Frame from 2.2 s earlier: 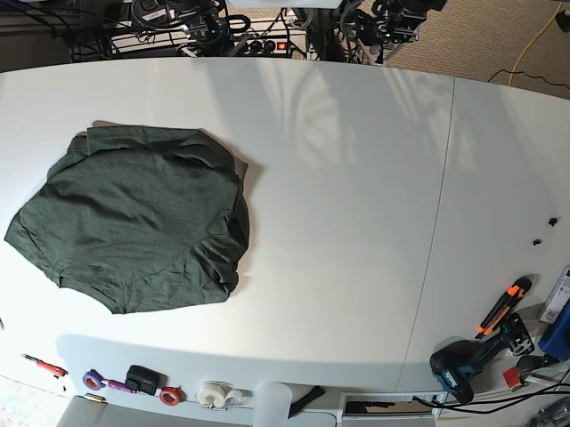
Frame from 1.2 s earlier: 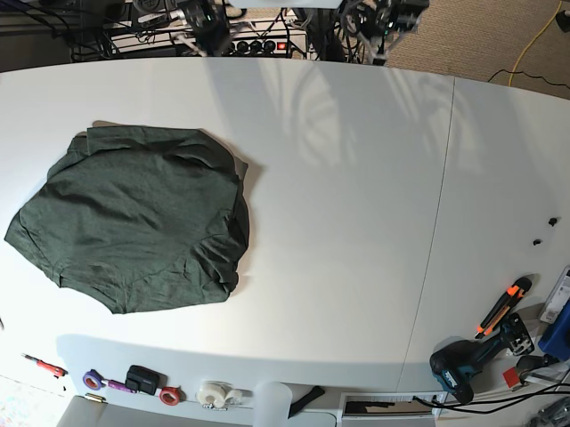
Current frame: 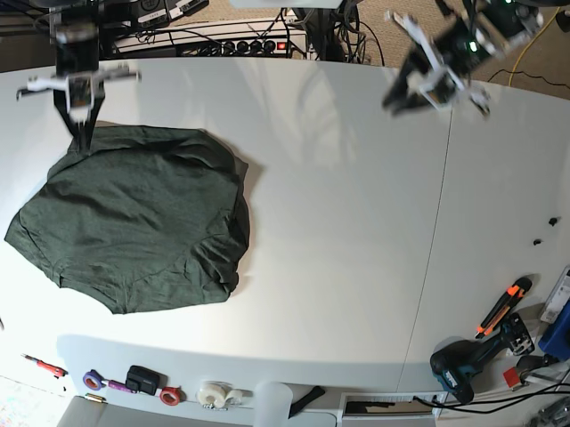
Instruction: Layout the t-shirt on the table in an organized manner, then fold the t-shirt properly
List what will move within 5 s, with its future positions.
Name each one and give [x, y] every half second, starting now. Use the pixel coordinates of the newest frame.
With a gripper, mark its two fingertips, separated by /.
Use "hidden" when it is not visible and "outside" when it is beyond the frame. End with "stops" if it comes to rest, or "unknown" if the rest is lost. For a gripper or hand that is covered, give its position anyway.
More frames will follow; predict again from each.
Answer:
dark green t-shirt: [140, 216] [140, 216] [140, 216] [140, 216] [140, 216] [140, 216] [140, 216] [139, 215] [147, 239] [143, 248] [136, 235]
robot's left gripper: [396, 114]/[389, 108] [389, 179]/[381, 173] [361, 196]/[354, 190] [321, 197]/[315, 192] [323, 197]/[317, 192] [323, 196]/[317, 190] [323, 196]/[317, 190] [323, 196]/[317, 190] [321, 195]/[315, 190] [321, 190]/[304, 176] [330, 191]/[314, 179]
robot's right gripper: [84, 139]/[83, 139] [69, 185]/[69, 185] [33, 184]/[33, 184] [124, 226]/[105, 221] [150, 312]/[130, 306] [150, 311]/[130, 307] [152, 284]/[133, 280] [142, 283]/[141, 283] [157, 387]/[156, 386] outside [54, 408]/[53, 407]

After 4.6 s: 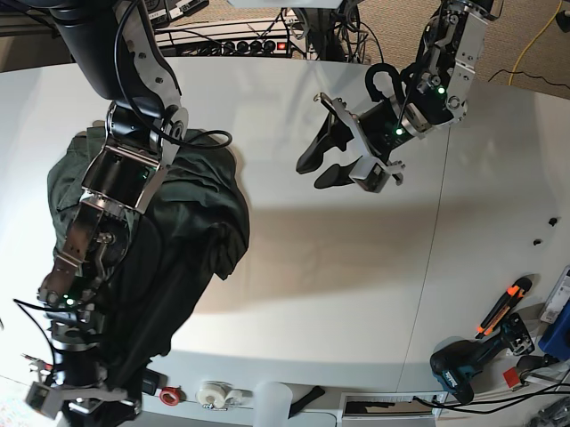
dark green t-shirt: [141, 248] [135, 231] [141, 206] [128, 194] [116, 183] [110, 178] [110, 177] [110, 177] [118, 178] [135, 177] [148, 176]
robot's left gripper: [321, 188]/[305, 174] [331, 195]/[315, 183] [325, 201]/[309, 188] [248, 166]/[240, 145] [192, 228]/[186, 207] [221, 275]/[213, 257] [219, 259]/[210, 243] [222, 243]/[217, 227] [262, 230]/[258, 216] [299, 195]/[293, 180] [291, 263]/[285, 248]
robot's right gripper: outside [36, 388]/[35, 387] outside outside outside outside outside outside outside stops

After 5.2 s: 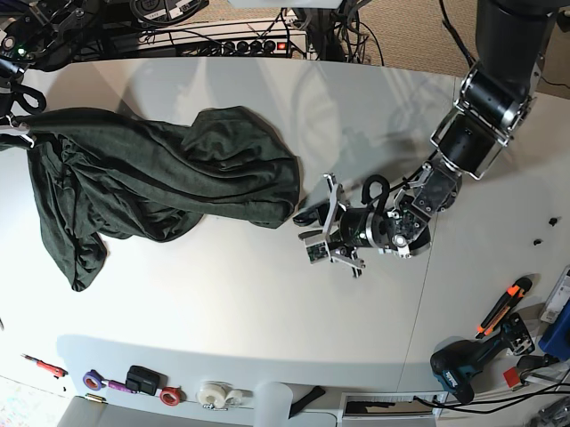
dark green t-shirt: [148, 176] [145, 175] [143, 174] [141, 174] [141, 174] [138, 172] [146, 177] [168, 200] [198, 259] [226, 317] [244, 343]
robot's left gripper: [303, 241]/[298, 227] [275, 224]/[271, 209] [246, 206]/[244, 192] [254, 251]/[253, 251] [253, 240]/[245, 221] [237, 223]/[231, 204] [258, 218]/[258, 217] [291, 298]/[290, 297] [342, 399]/[341, 398] outside outside
robot's right gripper: outside outside outside outside outside outside outside [27, 216]/[27, 216] [64, 285]/[63, 284] [112, 419]/[111, 418] outside

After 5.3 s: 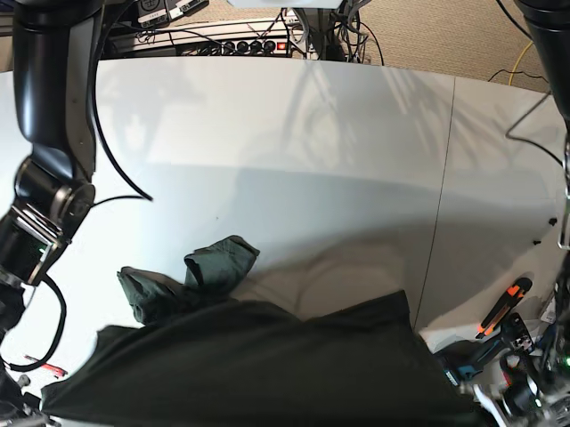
dark green t-shirt: [253, 358] [271, 307] [267, 265] [264, 238] [261, 232] [258, 226] [255, 223] stops
robot's left gripper: outside [457, 349]/[456, 349] [464, 258]/[463, 258] [461, 213]/[460, 213] [455, 194]/[455, 194] [450, 187]/[449, 188] [461, 180]/[455, 180] [500, 206]/[493, 205] [470, 291]/[460, 289] [363, 364]/[348, 356] [332, 335]/[320, 331]
robot's right gripper: outside [72, 316]/[71, 316] [71, 192]/[70, 192] [78, 147]/[78, 147] [70, 141]/[69, 141] [57, 143]/[56, 143] [61, 143]/[47, 141] [42, 152]/[26, 151] [85, 191]/[71, 188] [141, 173]/[127, 174] [134, 193]/[120, 194]

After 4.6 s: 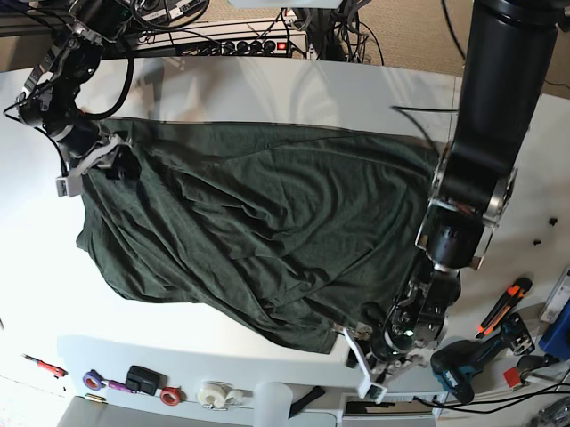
robot's left gripper: [365, 370]/[351, 364] [322, 326]/[310, 321] [319, 324]/[307, 319] [320, 321]/[309, 316] [320, 320]/[308, 315] [319, 320]/[308, 315] [319, 322]/[308, 316] [333, 326]/[320, 320] [329, 322]/[316, 316] [298, 305]/[287, 297] [296, 300]/[285, 292]
robot's right gripper: [142, 170]/[127, 171] [130, 210]/[116, 211] [192, 296]/[166, 299] [209, 307]/[197, 309] [215, 277]/[191, 283] [187, 295]/[186, 295] [184, 287]/[183, 287] [193, 228]/[192, 228] [201, 233]/[199, 234] [215, 158]/[213, 158] [231, 128]/[230, 129]

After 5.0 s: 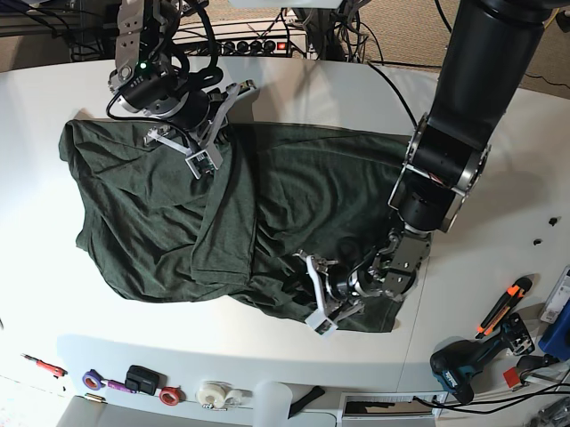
robot's left gripper: [296, 300]/[285, 292] [266, 289]/[256, 279] [265, 270]/[255, 261] [259, 276]/[248, 268] [266, 280]/[254, 274] [254, 271]/[241, 267] [254, 276]/[242, 273] [254, 277]/[240, 274] [248, 266]/[235, 263] [239, 274]/[237, 273] [293, 318]/[292, 318]
robot's right gripper: [231, 128]/[230, 129] [231, 128]/[230, 129] [231, 129]/[230, 130] [231, 129]/[230, 130] [231, 129]/[230, 130] [231, 129]/[230, 130] [231, 130]/[230, 130] [231, 130]/[230, 131] [232, 131]/[230, 131] [232, 133]/[231, 134] [223, 185]/[222, 186]

